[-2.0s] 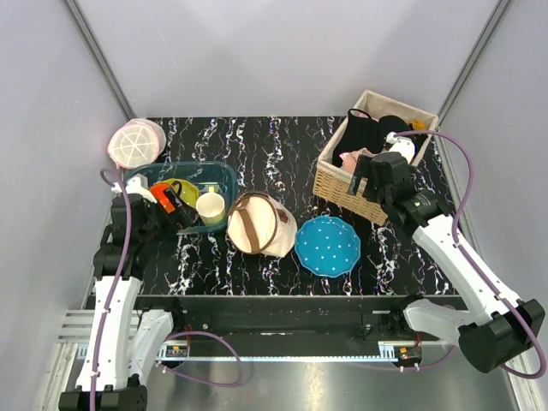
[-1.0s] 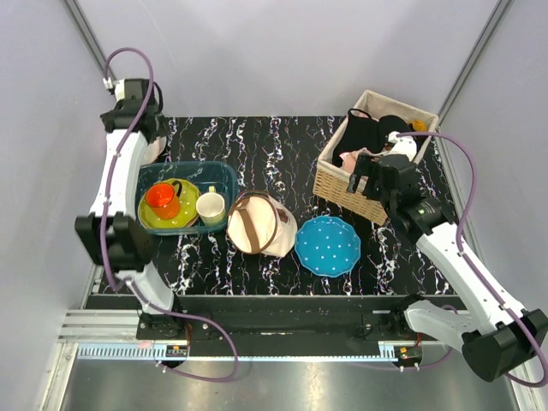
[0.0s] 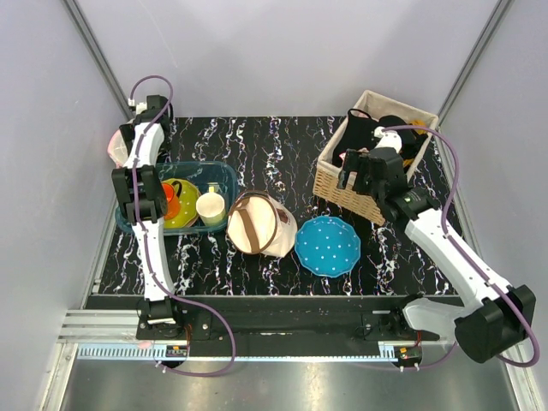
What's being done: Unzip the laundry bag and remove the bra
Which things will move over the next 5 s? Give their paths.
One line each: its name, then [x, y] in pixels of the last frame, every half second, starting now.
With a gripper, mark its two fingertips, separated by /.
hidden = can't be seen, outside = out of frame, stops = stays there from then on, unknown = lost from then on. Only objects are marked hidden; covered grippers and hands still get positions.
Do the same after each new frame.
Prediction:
white mesh laundry bag with pink zipper: [136, 143] [136, 143] [136, 143] [136, 143] [134, 145] [146, 142] [204, 130] [245, 137] [260, 158] [271, 167] [283, 155]
beige round bag with brown trim: [261, 224] [261, 224] [261, 224] [261, 224] [261, 224] [261, 224] [261, 224] [261, 224] [260, 232] [259, 239] [259, 239]
yellow garment: hidden hidden hidden hidden hidden hidden [209, 139] [249, 148] [265, 168] [277, 177] [289, 165]
robot's left gripper: [130, 158]/[153, 153] [136, 150]/[160, 145] [135, 138]/[159, 133] [143, 137]/[166, 137] [138, 141]/[158, 142] [156, 147]/[156, 147] [176, 121]/[176, 121] [218, 125]/[218, 125] [242, 173]/[242, 173] [251, 153]/[251, 153] [261, 150]/[261, 150]
robot's right gripper: [341, 174]/[371, 179] [330, 168]/[360, 172] [313, 166]/[341, 167] [304, 166]/[332, 166] [300, 163]/[328, 162] [298, 161]/[325, 160] [305, 161]/[334, 159] [303, 172]/[329, 169] [308, 174]/[334, 177] [300, 177]/[325, 179] [270, 191]/[297, 190]

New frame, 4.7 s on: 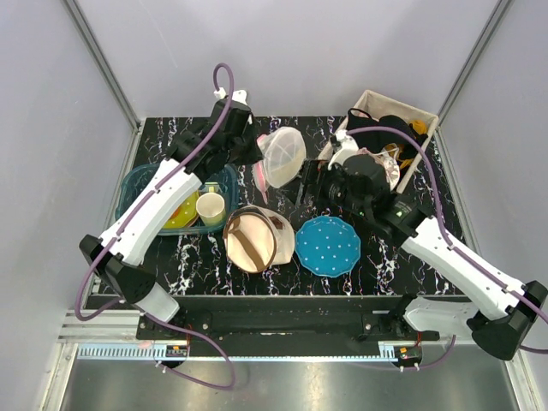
white mesh laundry bag with pink zipper: [280, 158] [286, 151] [291, 154] [292, 175] [290, 176] [287, 163] [285, 155] [284, 152] [283, 150] [258, 166] [240, 176]
yellow garment: [287, 168] [290, 161] hidden [297, 205] [297, 194] [294, 181] [291, 174] [291, 171] [290, 170] [230, 192] [231, 191]
robot's left gripper: [260, 153]/[260, 153] [265, 145]/[265, 145] [272, 154]/[272, 154] [275, 161]/[279, 159] [229, 149]/[249, 137] [242, 191]/[254, 176] [252, 178]/[257, 161] [257, 172]/[260, 154] [263, 158]/[262, 153] [251, 154]/[251, 154] [246, 165]/[246, 165]
robot's right gripper: [281, 189]/[306, 187] [259, 192]/[287, 189] [256, 178]/[280, 175] [277, 178]/[277, 178] [294, 161]/[294, 161] [295, 136]/[295, 136] [291, 133]/[291, 133] [289, 133]/[289, 133] [292, 131]/[292, 131] [298, 143]/[312, 152] [271, 178]/[287, 179]

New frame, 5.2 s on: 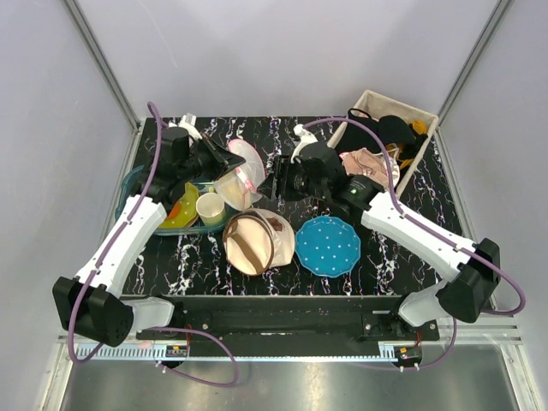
white mesh laundry bag with pink zipper: [240, 175] [242, 173] [243, 172] [243, 172] [244, 172] [245, 171] [248, 171] [256, 174] [275, 187] [280, 195] [282, 197]
yellow garment: [232, 189] [235, 189] [236, 188] [237, 187] [237, 187] [238, 186] [241, 186] [249, 187] [269, 201] [275, 205] [276, 206]
robot's left gripper: [244, 159]/[244, 159] [246, 158]/[246, 158] [247, 157]/[247, 157] [247, 157]/[247, 157] [248, 157]/[248, 157] [248, 157]/[248, 157] [249, 158]/[249, 158] [256, 158]/[256, 158] [267, 157]/[278, 151] [244, 152]/[266, 141] [258, 185]/[274, 170]
robot's right gripper: [259, 189]/[274, 188] [244, 187]/[258, 187] [242, 188]/[254, 191] [244, 185]/[252, 187] [249, 185]/[255, 187] [250, 184]/[252, 185] [257, 188]/[257, 188] [275, 202]/[275, 202] [278, 192]/[278, 192] stops

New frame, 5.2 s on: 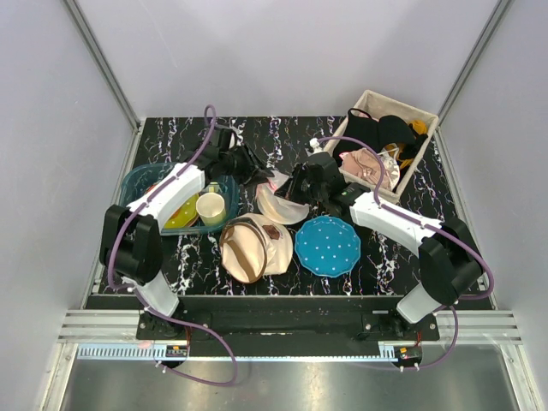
white mesh laundry bag with pink zipper: [282, 197] [286, 190] [287, 183] [286, 183] [284, 184] [279, 185] [282, 189] stops
robot's left gripper: [268, 180]/[273, 175] [277, 156]/[277, 156] [260, 160]/[282, 146] [272, 186]/[292, 171] [275, 173]/[275, 173] [273, 163]/[274, 162] [263, 170]/[285, 156] [273, 194]/[294, 180] [280, 175]/[280, 175] [275, 175]/[275, 175] [275, 174]/[275, 174]
robot's right gripper: [277, 193]/[277, 193] [309, 199]/[309, 199] [296, 191]/[296, 191] [293, 190]/[293, 190] [298, 198]/[298, 198] [302, 201]/[302, 201] [302, 203]/[302, 203] [301, 202]/[301, 202] [304, 207]/[304, 207] stops

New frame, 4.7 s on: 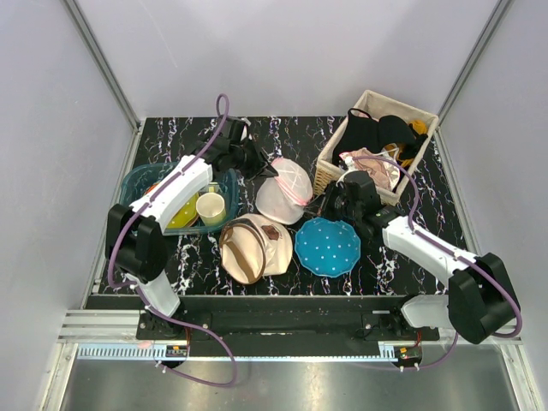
robot's left gripper: [276, 173]/[276, 173] [277, 173]/[277, 173] [282, 184]/[282, 184] [282, 185]/[282, 185] [283, 184]/[283, 184] [281, 181]/[288, 178] [251, 184]/[270, 170] [278, 177]/[279, 177] [276, 174]/[276, 174] [277, 172]/[277, 172] [278, 182]/[278, 182]
robot's right gripper: [306, 208]/[306, 208] [305, 212]/[323, 217] [285, 189]/[306, 192] [281, 196]/[299, 197] [286, 192]/[295, 192] [289, 191]/[289, 191] [288, 195]/[288, 195] [289, 197]/[289, 197] [310, 194]/[310, 194] [323, 212]/[327, 214] [310, 172]/[321, 176]

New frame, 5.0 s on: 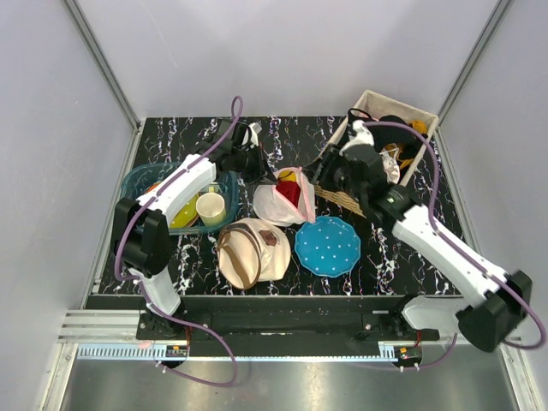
white mesh laundry bag with pink zipper: [284, 196] [287, 197] [281, 199] [278, 196] [276, 196] [279, 194] [273, 196] stops
red bra: [287, 193] [285, 193] [282, 192] [281, 189] [285, 176] [305, 145] [382, 115] [374, 138] [377, 157] stops
yellow garment: [286, 182] [284, 183] hidden [275, 184] [272, 185] [273, 188] stops
robot's left gripper: [277, 182]/[277, 182] [274, 185]/[274, 185] [273, 188]/[273, 188] [271, 189]/[271, 189] [262, 190]/[262, 190] [262, 190]/[262, 190] [263, 191]/[263, 191] stops
robot's right gripper: [303, 169]/[314, 172] [292, 189]/[304, 191] [281, 194]/[299, 198] [277, 190]/[277, 190] [289, 159]/[289, 159] [322, 113]/[322, 113] [383, 61]/[383, 61] [387, 94]/[387, 94] [372, 142]/[384, 150] [346, 124]/[359, 129] [274, 200]/[279, 200]

